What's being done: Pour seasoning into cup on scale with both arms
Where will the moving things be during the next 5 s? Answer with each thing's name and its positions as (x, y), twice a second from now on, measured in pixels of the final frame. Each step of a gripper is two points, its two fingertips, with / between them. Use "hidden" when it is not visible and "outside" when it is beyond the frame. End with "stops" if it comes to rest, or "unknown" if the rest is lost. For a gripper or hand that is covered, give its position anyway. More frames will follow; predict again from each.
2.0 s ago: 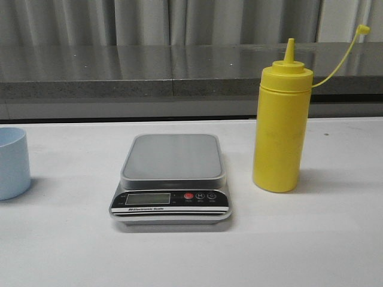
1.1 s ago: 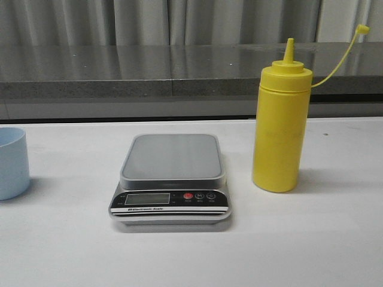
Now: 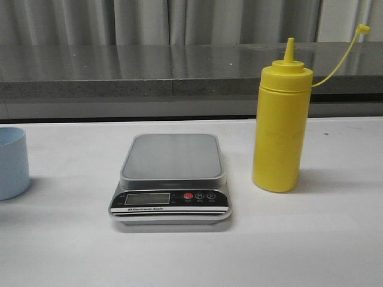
light blue cup: (4, 163) (4, 163) (4, 163) (5, 163) (17, 127) (76, 94) (168, 107) (172, 125) (173, 130) stops
robot's left gripper: outside outside outside outside outside (56, 47)/(59, 46) (160, 75)/(162, 75) (168, 99)/(170, 99) (167, 99)/(174, 99) (150, 57)/(179, 54) (31, 11)/(62, 4)

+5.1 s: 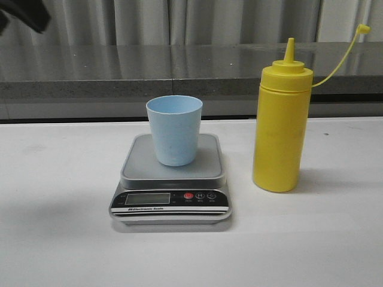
robot's right gripper: outside outside outside outside outside outside outside outside (359, 107)/outside (320, 129)/(363, 118) (304, 141)/(344, 131)

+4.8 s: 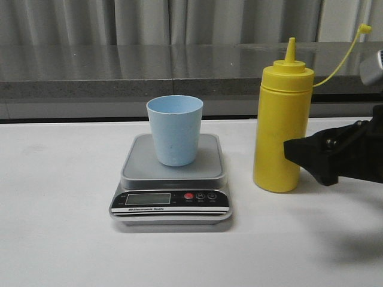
yellow squeeze bottle: (282, 124) (282, 124) (282, 124) (282, 124) (280, 124) (278, 124) (285, 118) (275, 93) (265, 85) (257, 83) (258, 64)
robot's right gripper: (312, 147)/(353, 137) (294, 129)/(333, 119) (285, 110)/(323, 101) (283, 110)/(321, 100) (264, 120)/(299, 109) (267, 122)/(296, 114) (278, 114)/(307, 100) (261, 107)/(279, 79) (259, 94)/(267, 59) (248, 105)/(245, 68) (255, 87)/(245, 50)

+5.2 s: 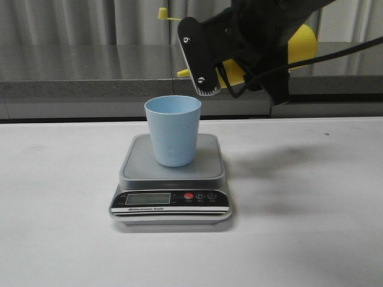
yellow squeeze bottle: (258, 56) (256, 60) (254, 64) (275, 51) (294, 50) (300, 72) (291, 90) (284, 104) (280, 115) (277, 123) (277, 123)
robot's right gripper: (253, 76)/(239, 40) (245, 73)/(230, 38) (242, 82)/(240, 44) (259, 45)/(279, 13) (287, 55)/(312, 37) (291, 68)/(317, 57) (290, 80)/(319, 67) (273, 110)/(299, 100) (269, 123)/(294, 113) (267, 123)/(292, 113) (266, 130)/(294, 119)

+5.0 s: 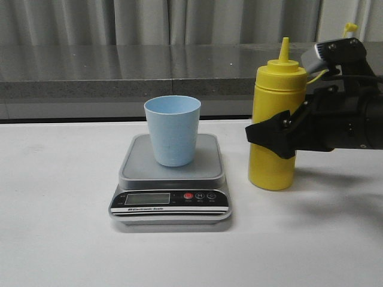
robot's right gripper: (266, 130)/(294, 119) (267, 129)/(296, 118) (276, 140)/(306, 130) (289, 148)/(322, 139) (320, 138)/(358, 130) (382, 83)/outside outside stops

